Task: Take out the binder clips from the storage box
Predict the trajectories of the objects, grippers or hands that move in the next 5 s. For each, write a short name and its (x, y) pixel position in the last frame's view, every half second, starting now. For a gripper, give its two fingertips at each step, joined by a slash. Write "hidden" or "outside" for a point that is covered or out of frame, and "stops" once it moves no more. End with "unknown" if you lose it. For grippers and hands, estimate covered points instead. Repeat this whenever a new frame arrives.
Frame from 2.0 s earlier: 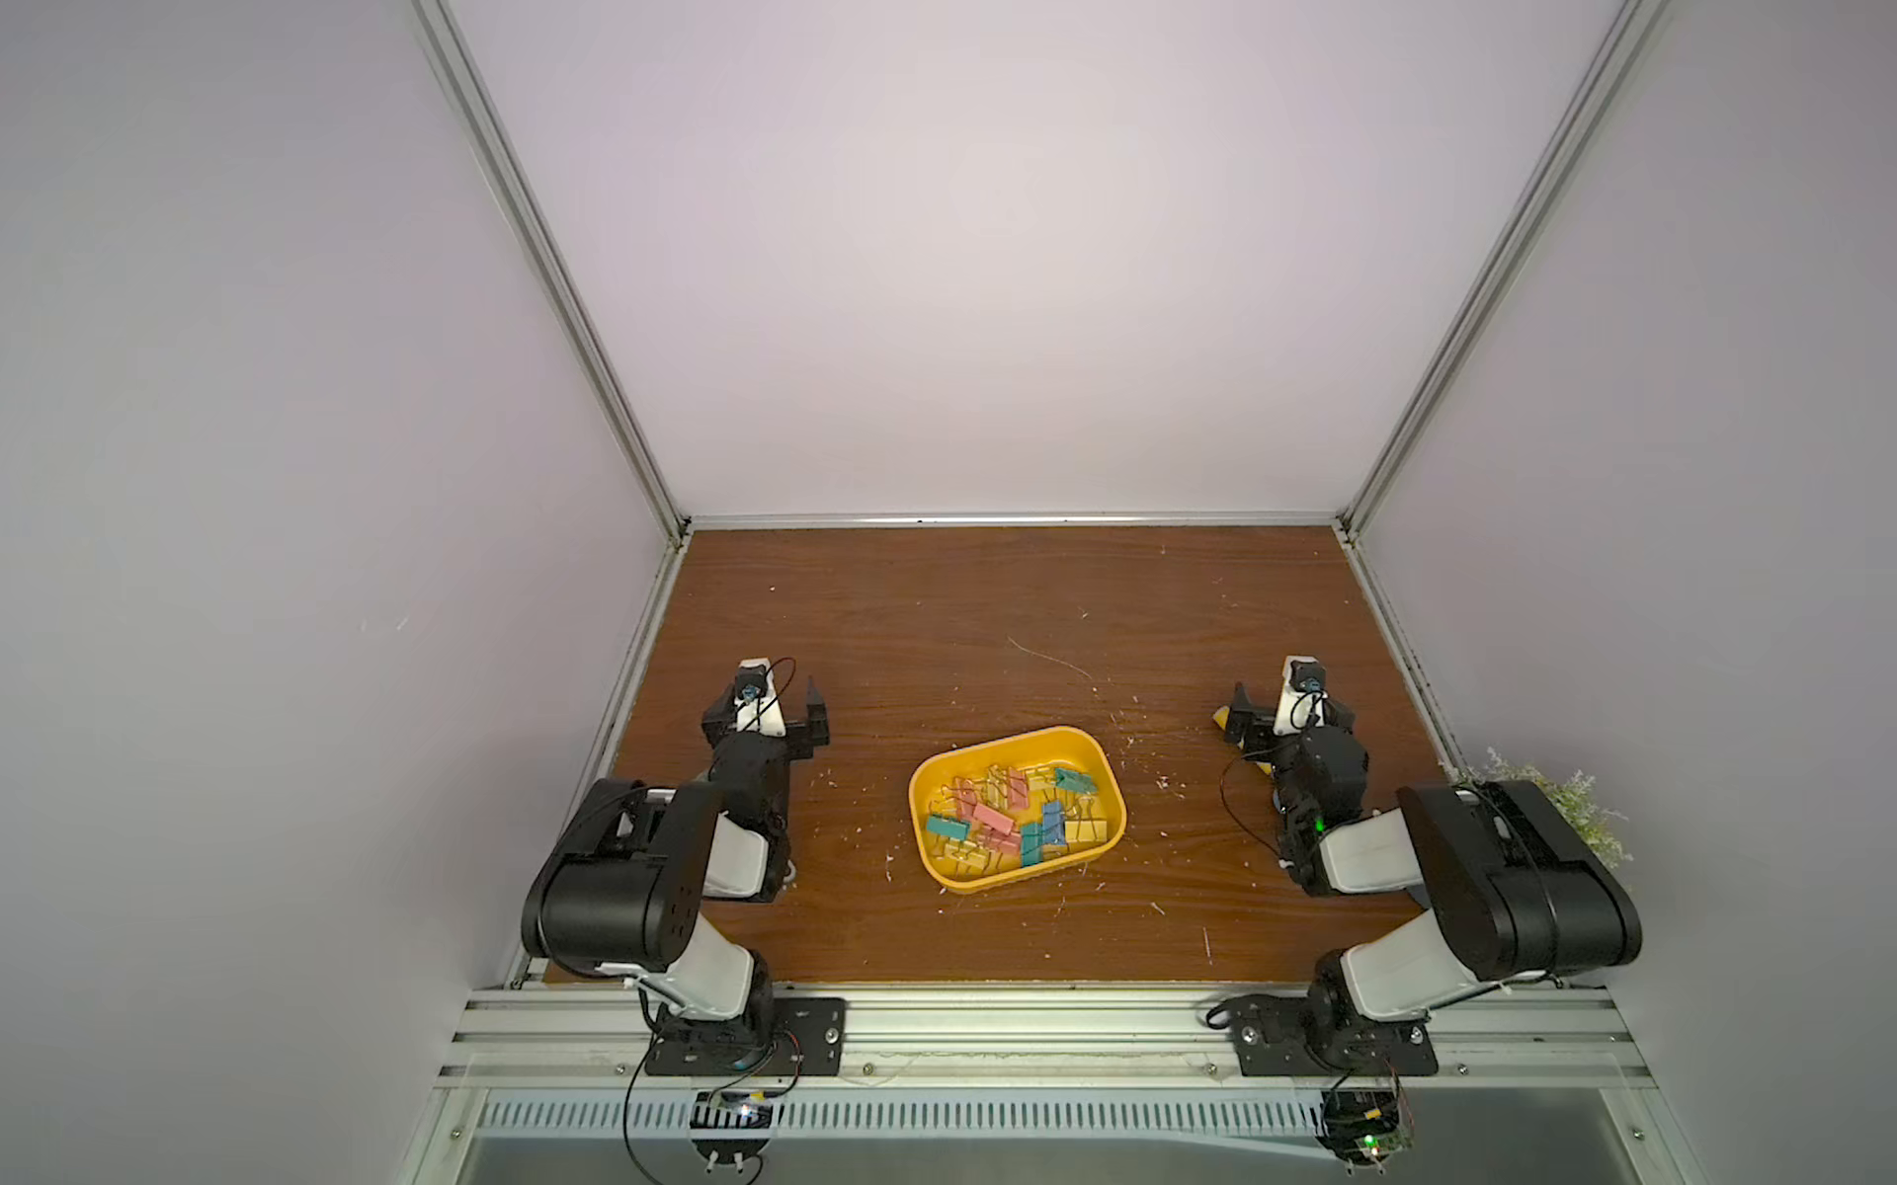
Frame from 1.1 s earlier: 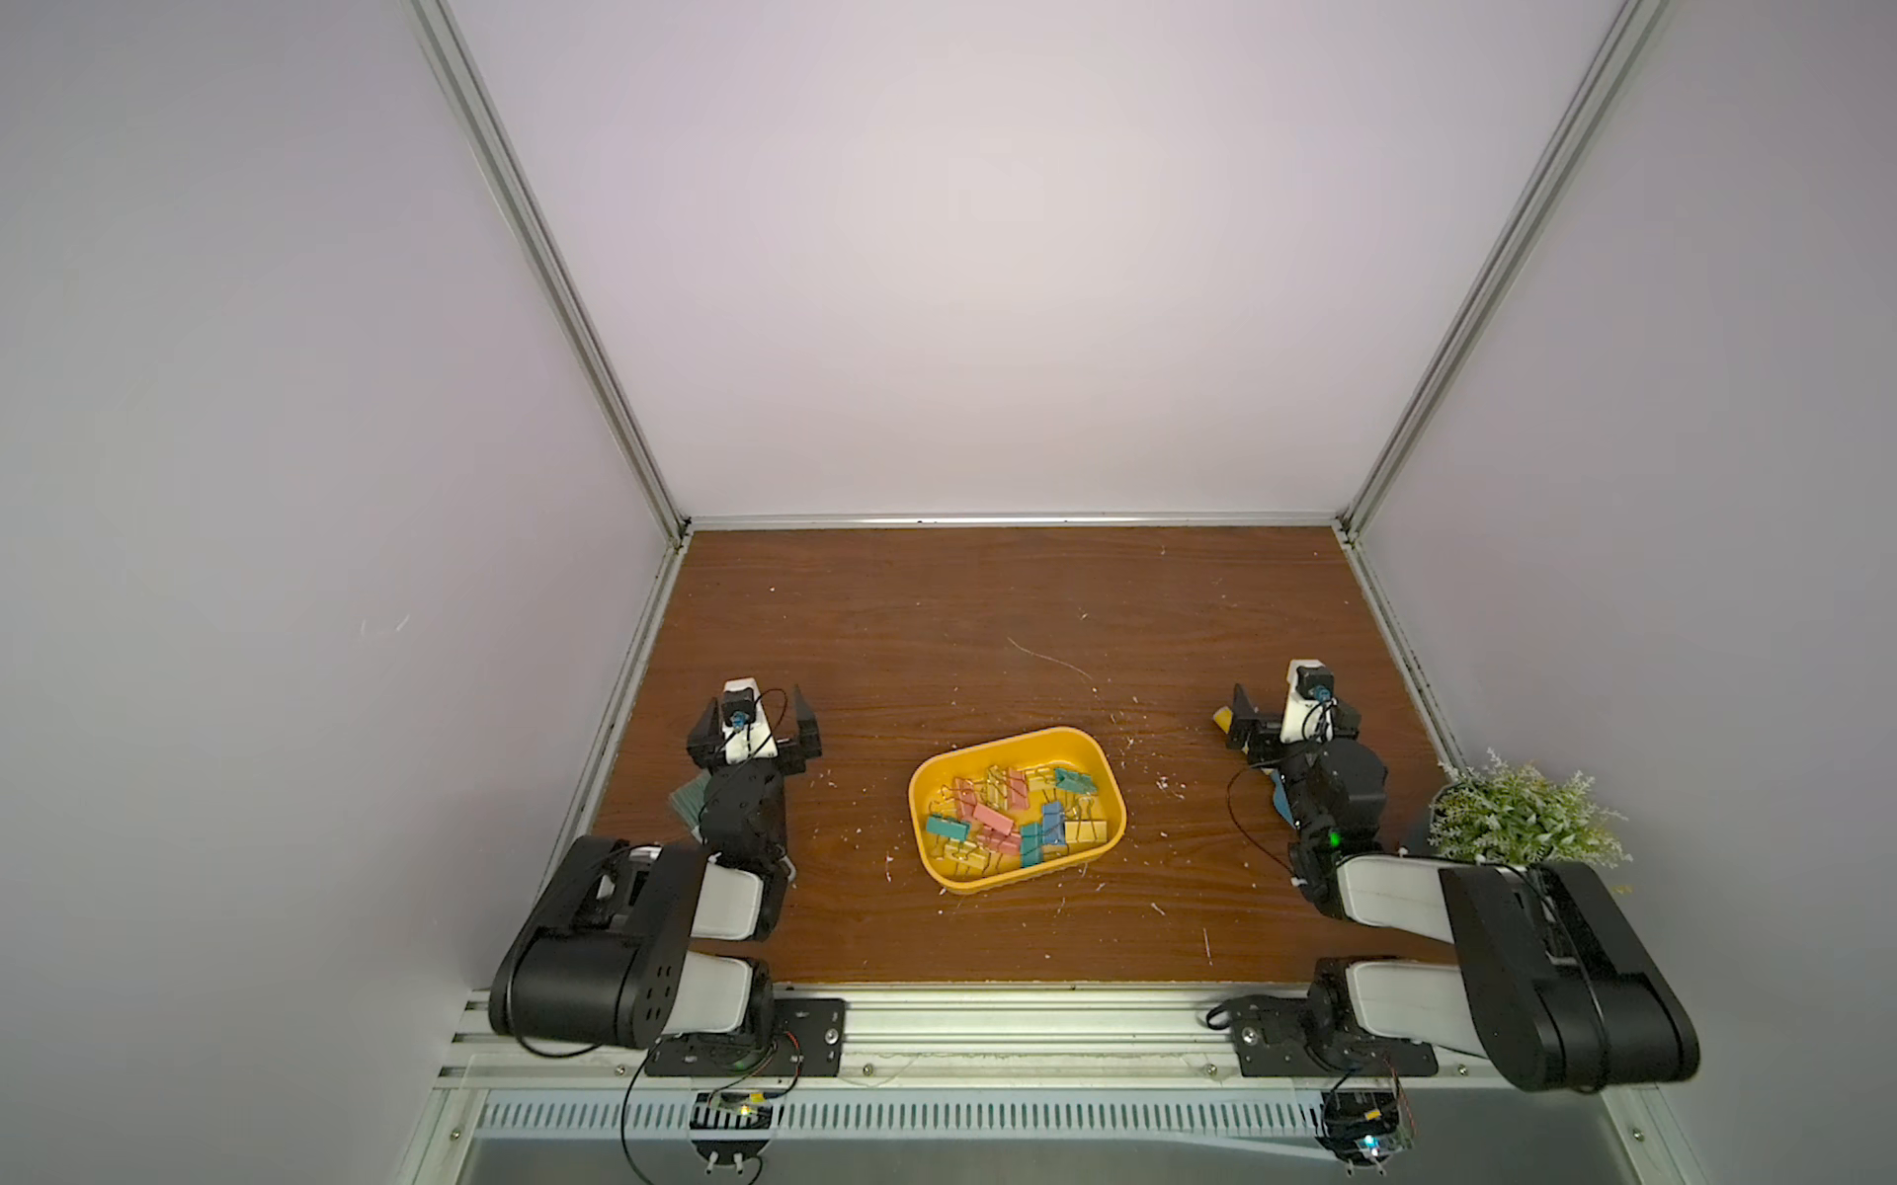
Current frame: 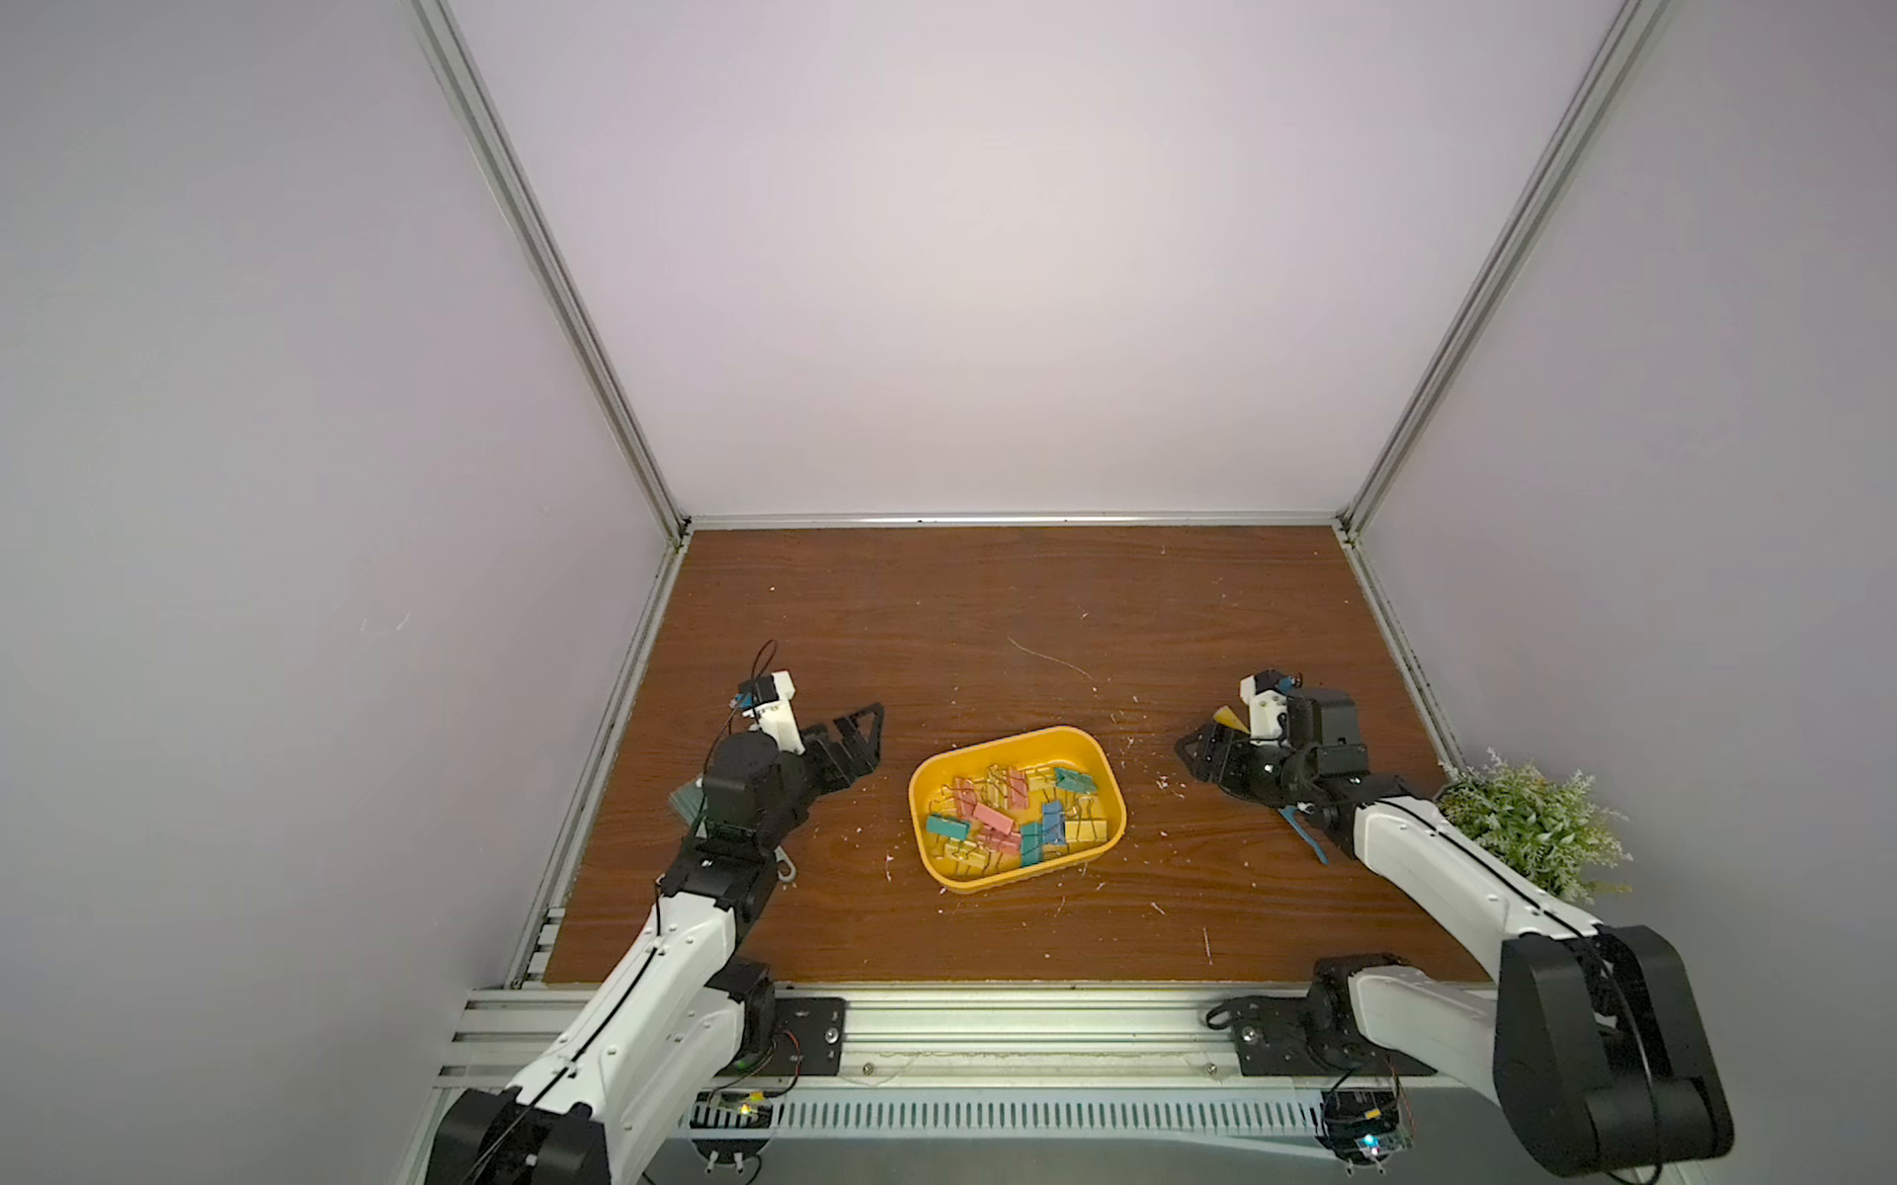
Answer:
yellow storage box: (1017, 809) (1017, 809) (1023, 806) (998, 761) stops
teal binder clip: (1073, 782) (1073, 782) (1076, 779) (1059, 746) (1053, 738) (1052, 738) (1052, 738) hidden hidden (1059, 716) (1135, 687)
yellow binder clip: (1079, 806) (1079, 806) (1082, 806) (1060, 772) stops
yellow binder clip: (1085, 829) (1085, 829) (1088, 832) (1060, 796) (1053, 783) stops
blue binder clip: (1052, 821) (1052, 821) (1055, 821) (1033, 782) (1026, 768) stops
robot's left gripper: (829, 728)/(883, 711) (899, 805)/(951, 792) (923, 786)/(966, 766) (911, 731)/(955, 704) (897, 720)/(942, 693) (868, 732)/(919, 711) (862, 740)/(917, 723) (862, 742)/(917, 725) (861, 742)/(916, 726) (873, 723)/(932, 714) (931, 717)/(997, 725)
robot's right gripper: (1178, 741)/(1221, 757) (1103, 771)/(1134, 774) (1079, 776)/(1109, 781) (1055, 740)/(1086, 751) (1067, 709)/(1106, 711) (1056, 725)/(1072, 715) (1054, 739)/(1067, 731) (1059, 741)/(1068, 734) (1065, 736)/(1066, 735) (1066, 698)/(1066, 698) (1144, 701)/(1145, 702)

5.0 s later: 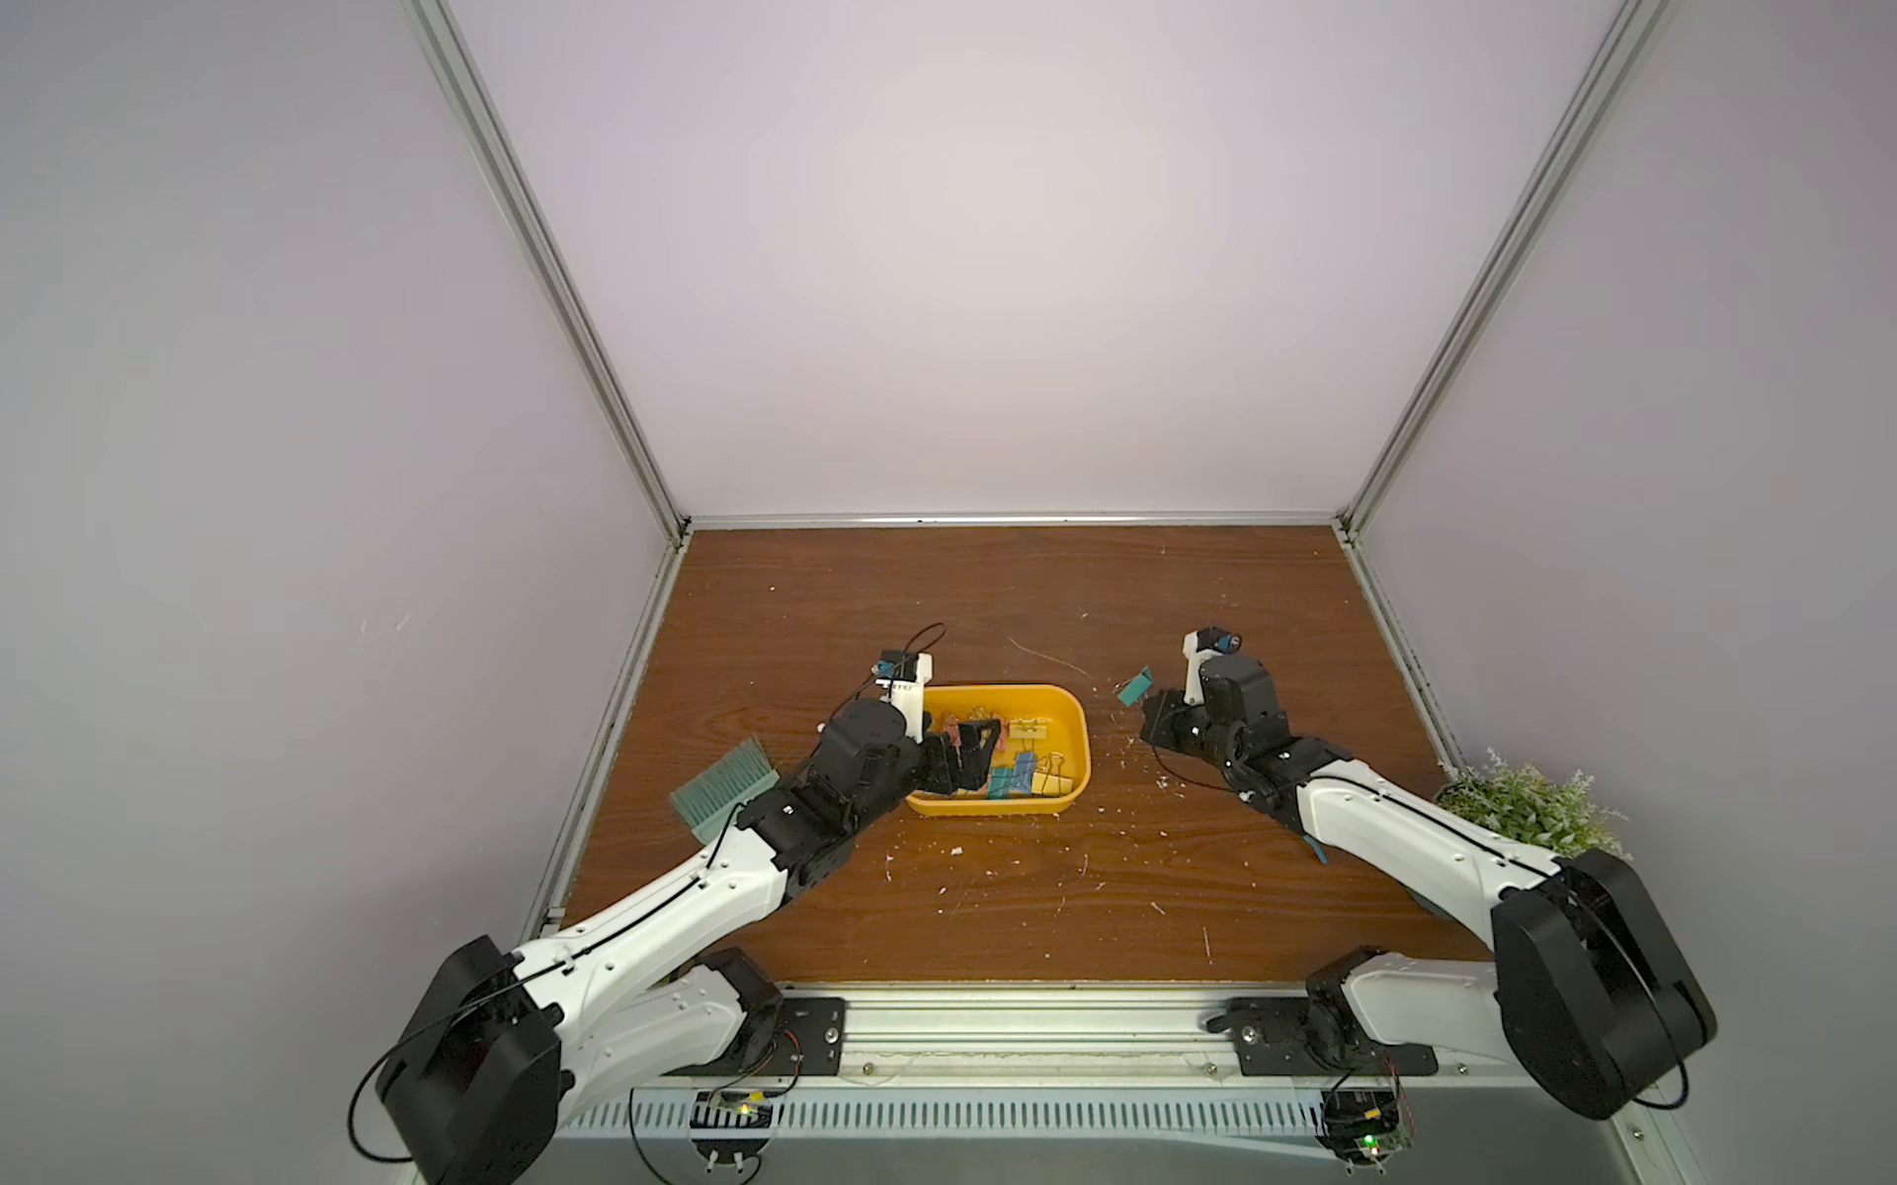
teal binder clip: (1135, 687) (1105, 696) (1105, 701) (1108, 709) (1106, 719) (1106, 720) hidden hidden hidden hidden (1106, 720)
yellow binder clip: (1052, 761) (1052, 761) (1052, 761) (1052, 761) (1052, 761) (1052, 761) (1051, 760) (1048, 757) (1036, 736) (1032, 696) (1100, 670)
robot's right gripper: (1145, 701)/(1145, 702) (1115, 704)/(1116, 705) (1111, 708)/(1112, 710) (1114, 718)/(1120, 724) (1116, 730)/(1129, 739) (1084, 729)/(1099, 730) (1031, 730)/(1054, 732) (1024, 723)/(1041, 727) (1030, 723)/(1033, 724) (1034, 710)/(1035, 710) (1094, 679)/(1095, 680)

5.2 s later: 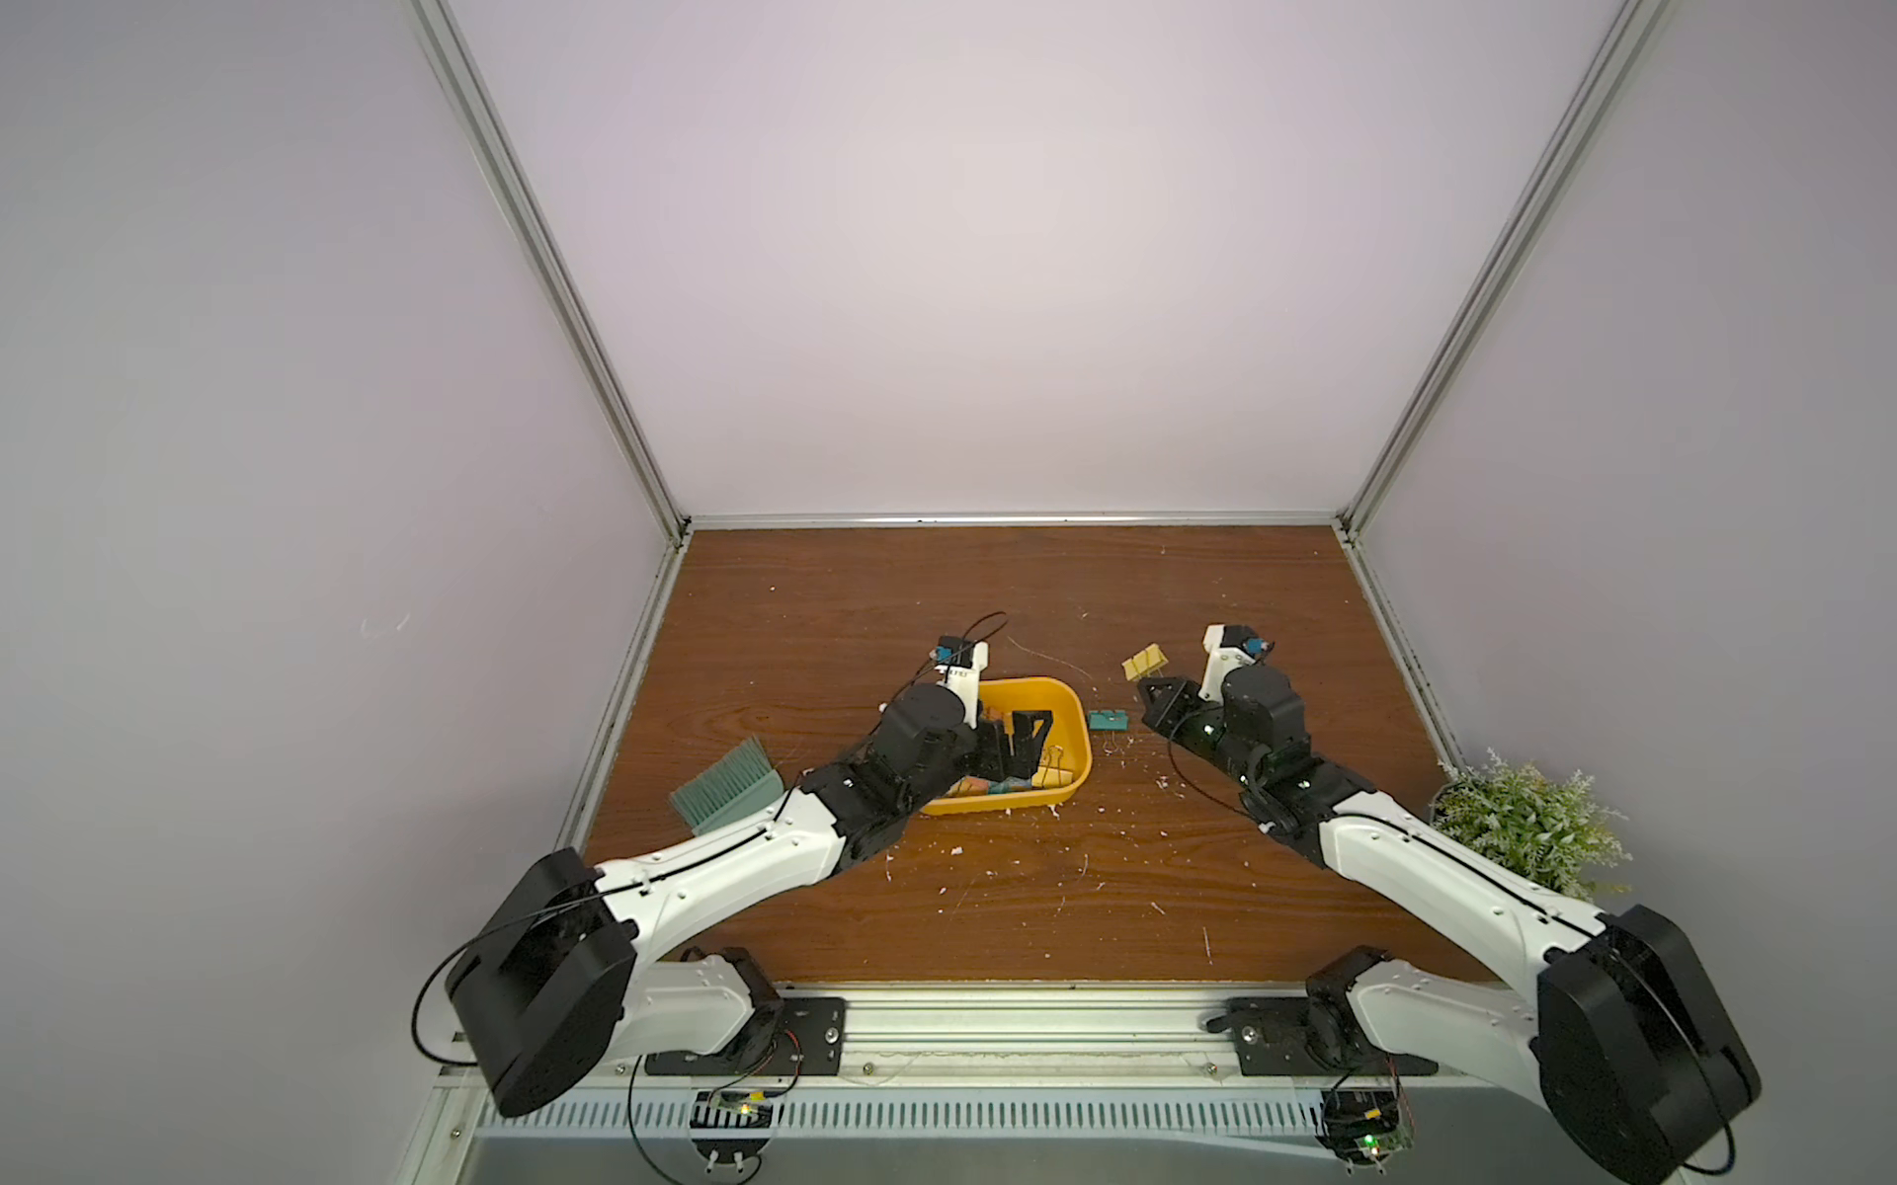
yellow binder clip: (1144, 664) (1151, 684) (1159, 705) (1148, 702) (1149, 706) (1146, 712) (1144, 719) hidden hidden hidden hidden
robot's left gripper: (985, 706)/(1051, 718) (1064, 712)/(1136, 733) (1065, 715)/(1137, 736) (1062, 714)/(1134, 734) (1062, 714)/(1134, 734) (1062, 715)/(1134, 734) (1053, 714)/(1126, 733) (987, 710)/(1063, 728) (937, 715)/(1011, 725) (918, 725)/(991, 730) (908, 740)/(978, 744)
robot's right gripper: (1140, 683)/(1141, 683) (1166, 704)/(1166, 704) (1154, 713)/(1154, 714) (1146, 708)/(1146, 709) (1145, 711)/(1146, 713) (1142, 712)/(1143, 717) (1152, 707)/(1156, 723) (1129, 701)/(1142, 709) (1066, 725)/(1079, 723) (1051, 721)/(1064, 716) (1044, 739)/(1060, 730)

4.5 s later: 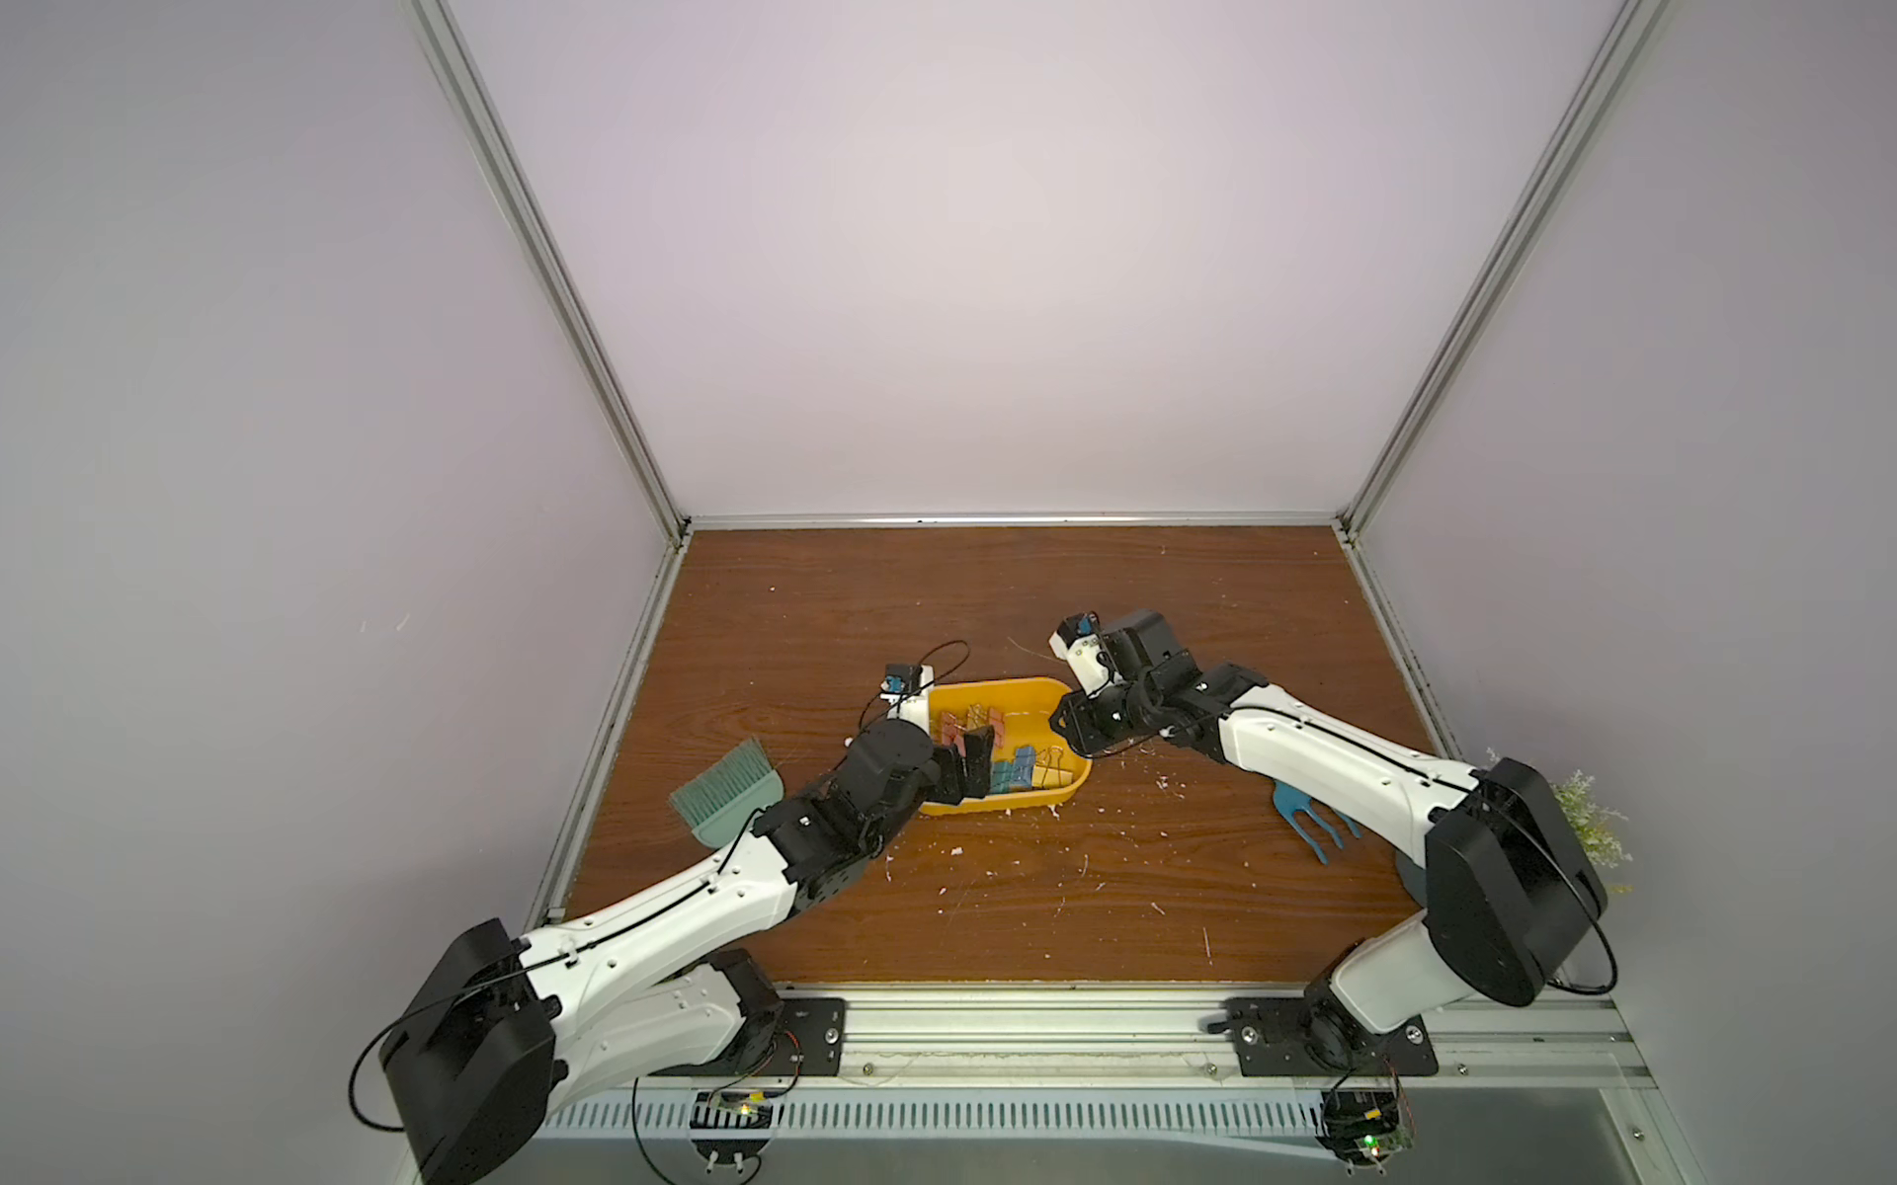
yellow binder clip: (1052, 776) (1051, 775) (1050, 774) (1048, 771) (1044, 760) (1053, 731) (1061, 703) (1096, 740) (1137, 783) (1137, 808) (1118, 829)
robot's left gripper: (918, 724)/(991, 730) (908, 740)/(978, 744) (909, 739)/(979, 743) (917, 736)/(986, 742) (920, 738)/(989, 744) (935, 727)/(1002, 736) (941, 704)/(1008, 714) (957, 716)/(1024, 731) (969, 727)/(1034, 740) (975, 732)/(1040, 745) (978, 736)/(1043, 753)
robot's right gripper: (1051, 721)/(1064, 715) (1044, 739)/(1060, 730) (1054, 754)/(1065, 745) (1058, 747)/(1059, 747) (1059, 736)/(1059, 735) (1068, 715)/(1068, 714) (1074, 695)/(1075, 695) (1112, 710)/(1112, 710) (1164, 779)/(1165, 779) (1148, 807)/(1148, 807) (1135, 808)/(1163, 811)

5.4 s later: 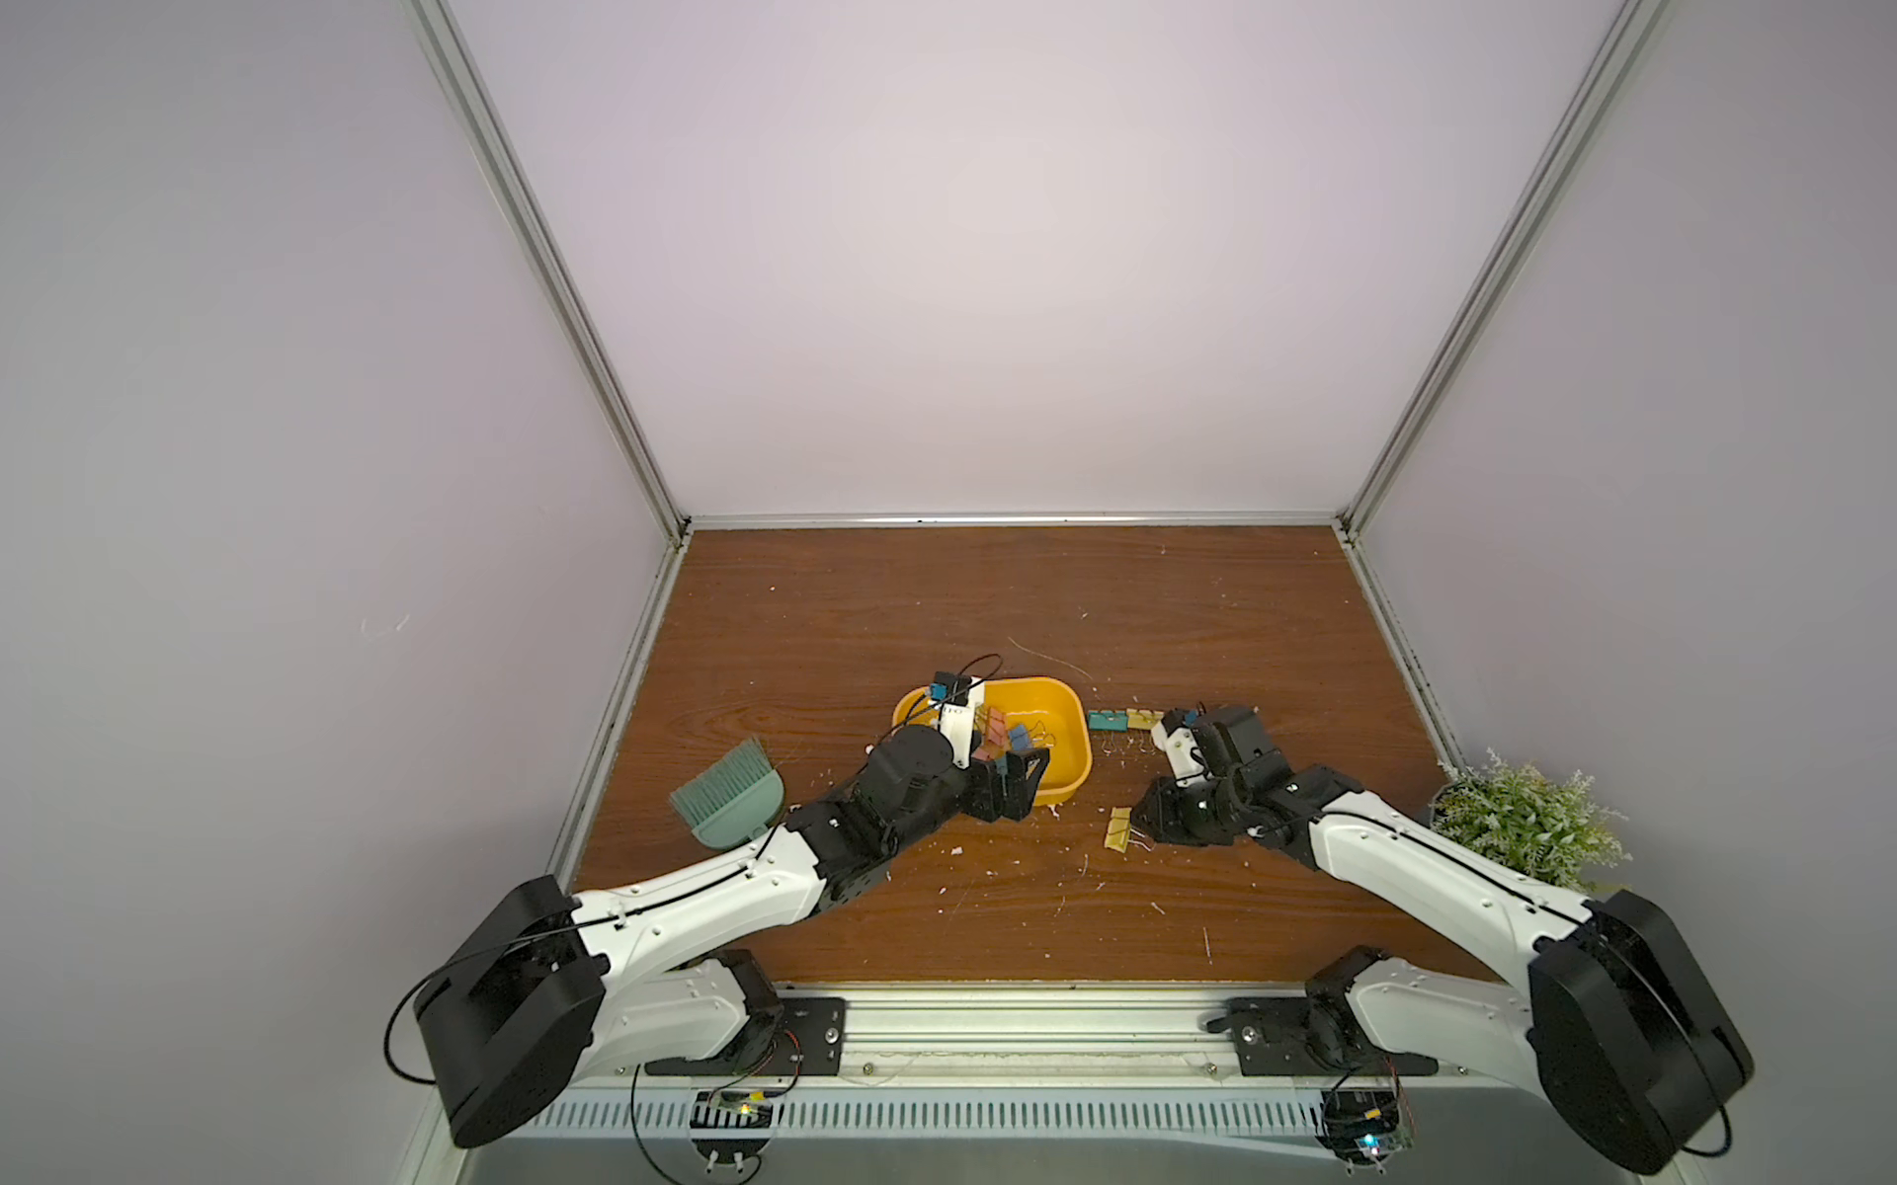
yellow binder clip: (1118, 829) (1159, 776) (1198, 729) (1195, 729) (1186, 725) (1183, 720) (1183, 720) (1183, 720) (1183, 720) hidden hidden
robot's left gripper: (983, 738)/(1048, 756) (987, 737)/(1051, 755) (1019, 702)/(1084, 717) (1015, 693)/(1083, 710) (1012, 689)/(1080, 707) (1011, 666)/(1079, 687) (976, 578)/(1039, 600) (1008, 461)/(1075, 486) (951, 580)/(1018, 605) (921, 593)/(991, 614) (919, 473)/(993, 497)
robot's right gripper: (1130, 813)/(1140, 814) (1171, 770)/(1171, 770) (1216, 720)/(1216, 720) (1210, 729)/(1210, 729) (1197, 716)/(1197, 716) (1199, 709)/(1204, 731) (1192, 714)/(1203, 734) (1185, 718)/(1197, 737) (1144, 700)/(1160, 712) (1037, 694)/(1055, 698) (1026, 712)/(1039, 714)

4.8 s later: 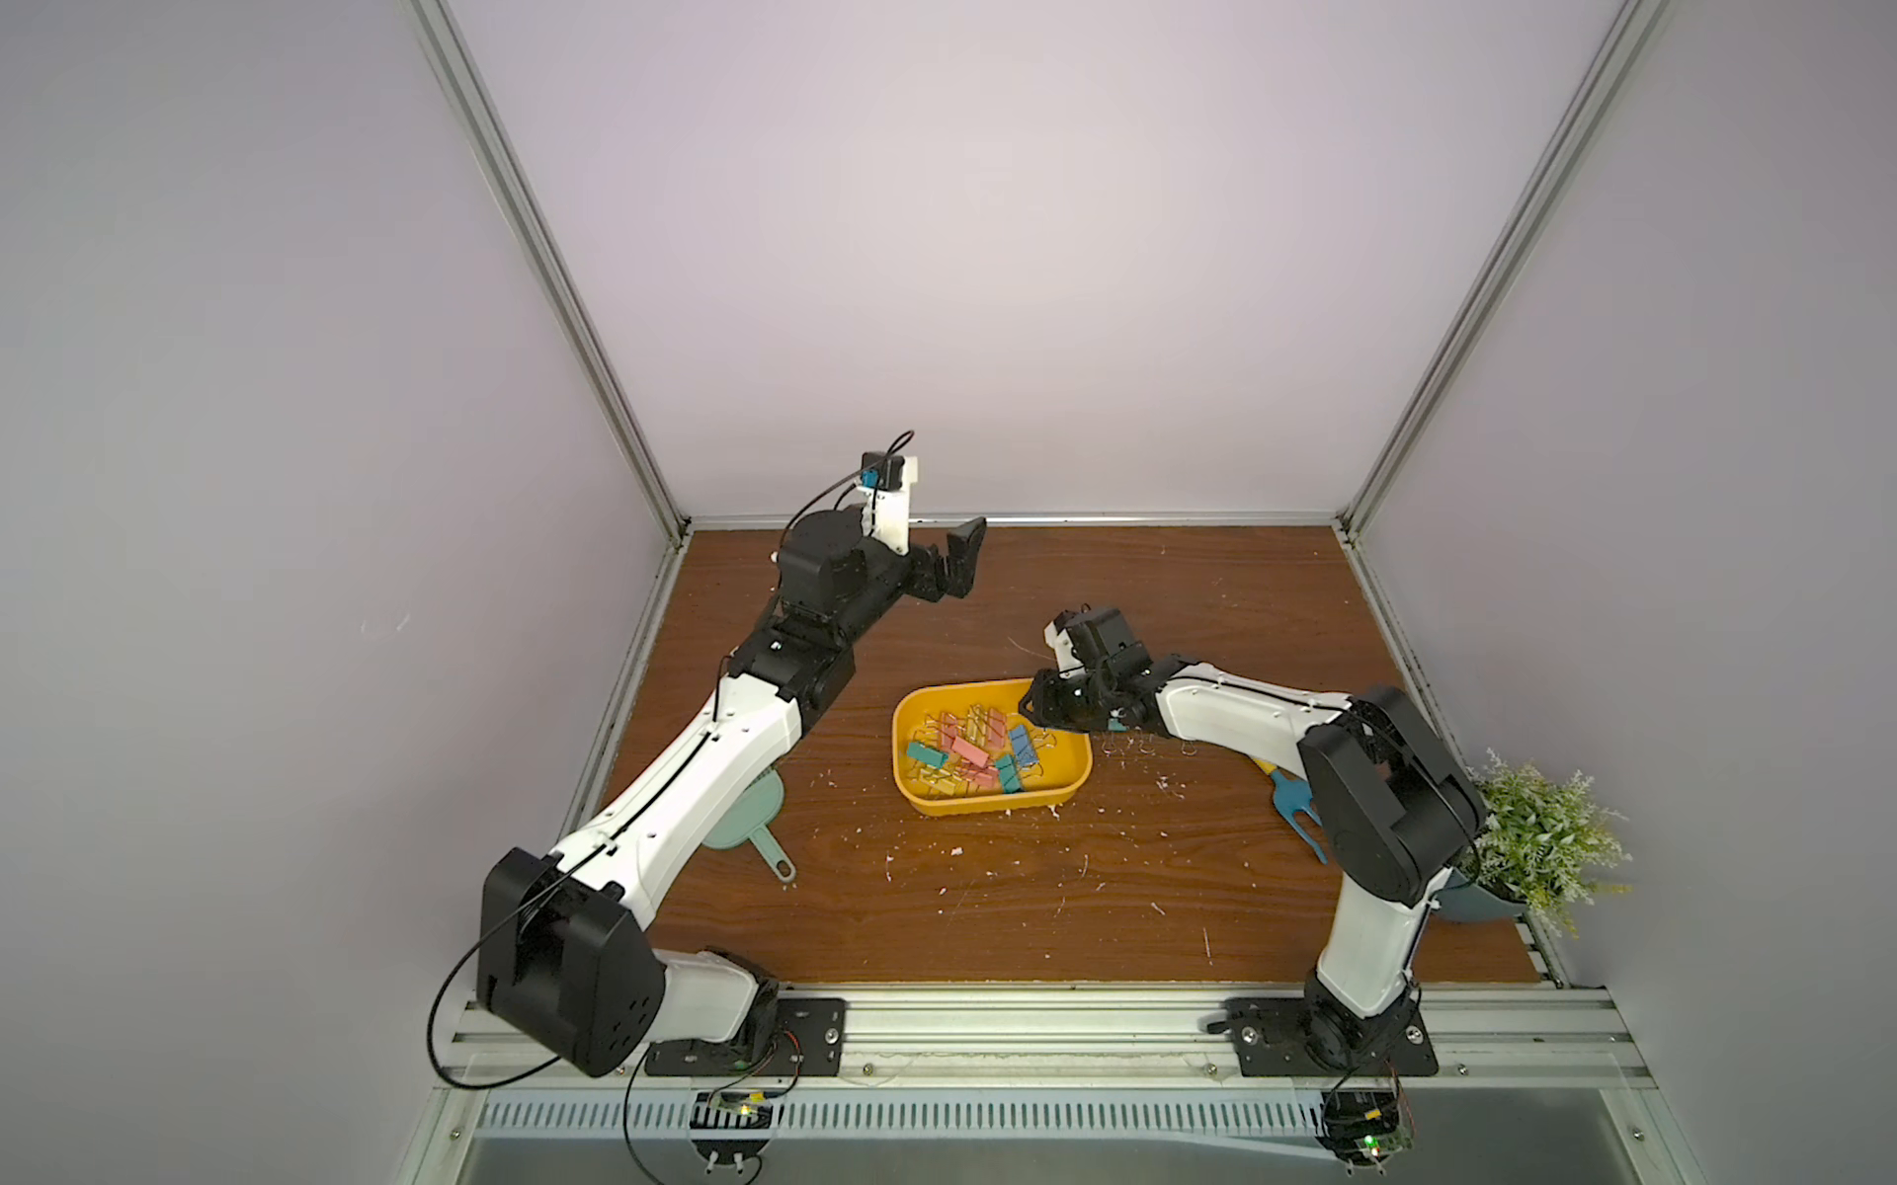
blue binder clip: (1020, 747) (1025, 739) (1037, 718) (1094, 721) (1134, 763) (1128, 782) stops
robot's left gripper: (912, 503)/(986, 524) (920, 512)/(991, 536) (928, 533)/(996, 558) (942, 552)/(1008, 575) (980, 686)/(1041, 712) (974, 706)/(1034, 724) (964, 691)/(1027, 716) (962, 690)/(1024, 710) (944, 709)/(1007, 720) (908, 728)/(975, 731) (919, 742)/(984, 747)
robot's right gripper: (1025, 702)/(1041, 705) (1032, 721)/(1035, 721) (1037, 693)/(1037, 693) (1106, 703)/(1107, 704) (1158, 756)/(1158, 757) (1151, 785)/(1151, 785) (1131, 773)/(1131, 774) (1108, 778)/(1114, 798) (1071, 734)/(1089, 742) (1017, 743)/(1035, 741) (1024, 754)/(1025, 754)

